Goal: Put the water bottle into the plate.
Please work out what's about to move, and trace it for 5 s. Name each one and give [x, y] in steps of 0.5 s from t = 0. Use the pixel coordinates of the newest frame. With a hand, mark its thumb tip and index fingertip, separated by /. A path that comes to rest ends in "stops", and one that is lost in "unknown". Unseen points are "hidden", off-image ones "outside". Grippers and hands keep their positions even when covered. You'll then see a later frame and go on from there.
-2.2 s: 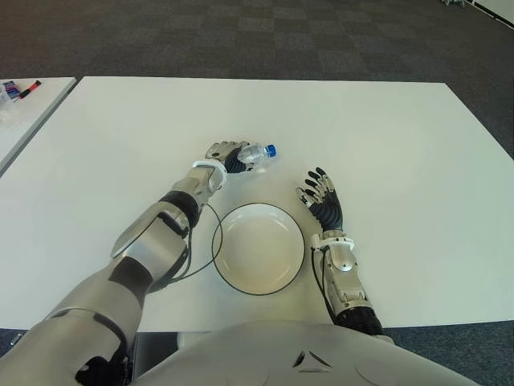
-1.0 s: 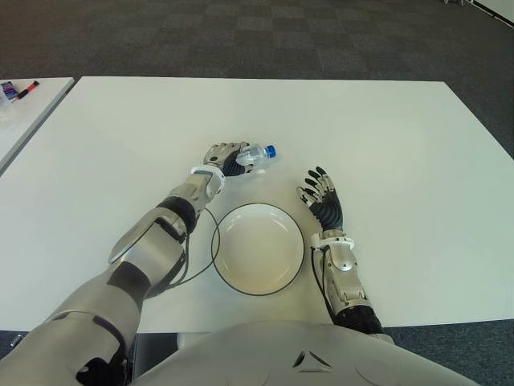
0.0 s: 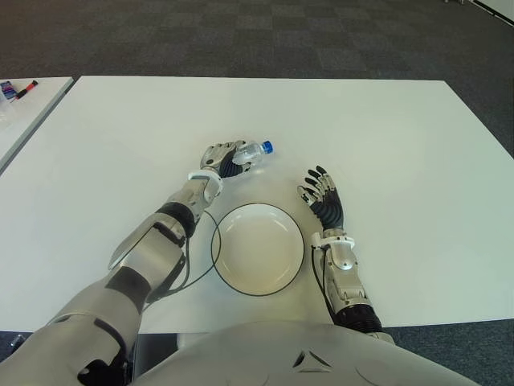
clear water bottle with blue cap: [245, 156] [243, 154] [239, 154] [238, 142] [237, 137] [236, 131] [234, 134] [233, 139] [235, 147] [236, 161] [236, 175]
left robot hand: [250, 165]/[245, 142] [247, 162]/[241, 140] [244, 162]/[236, 140] [243, 152]/[233, 129] [244, 147]/[230, 124] [243, 143]/[226, 119] [242, 145]/[224, 122] [241, 149]/[222, 126] [242, 158]/[223, 134] [243, 170]/[223, 149] [243, 181]/[224, 163]

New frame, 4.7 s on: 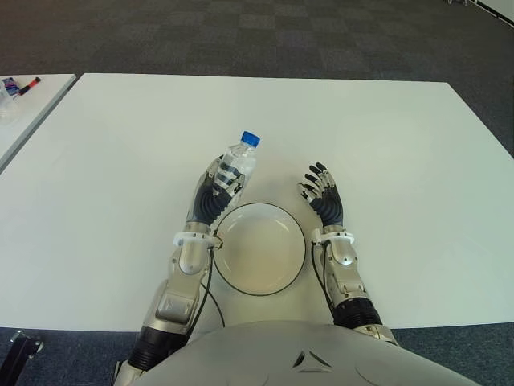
clear water bottle with blue cap: [235, 168] [236, 179] [238, 188] [240, 196] [247, 199] [255, 202] [261, 205] [271, 211] [270, 211] [267, 213] [264, 213]
left robot hand: [243, 175]/[223, 156] [243, 185]/[224, 167] [244, 194]/[225, 177] [246, 201]/[228, 183] [254, 206]/[236, 185] [262, 211]/[244, 187] [267, 215]/[251, 190] [279, 224]/[263, 197] [277, 224]/[261, 197] [274, 223]/[258, 198] [271, 222]/[255, 199]

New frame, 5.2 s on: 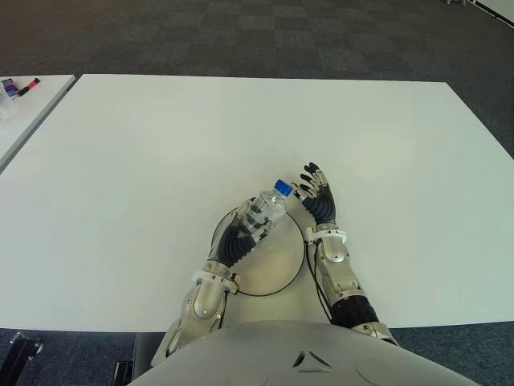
left robot hand: [270, 222]/[254, 199] [269, 221]/[254, 196] [271, 220]/[260, 190] [271, 221]/[261, 190] [270, 219]/[259, 189] [268, 218]/[258, 188] [268, 219]/[257, 189] [267, 223]/[259, 193] [267, 224]/[259, 194] [266, 226]/[259, 197] [266, 228]/[260, 199]

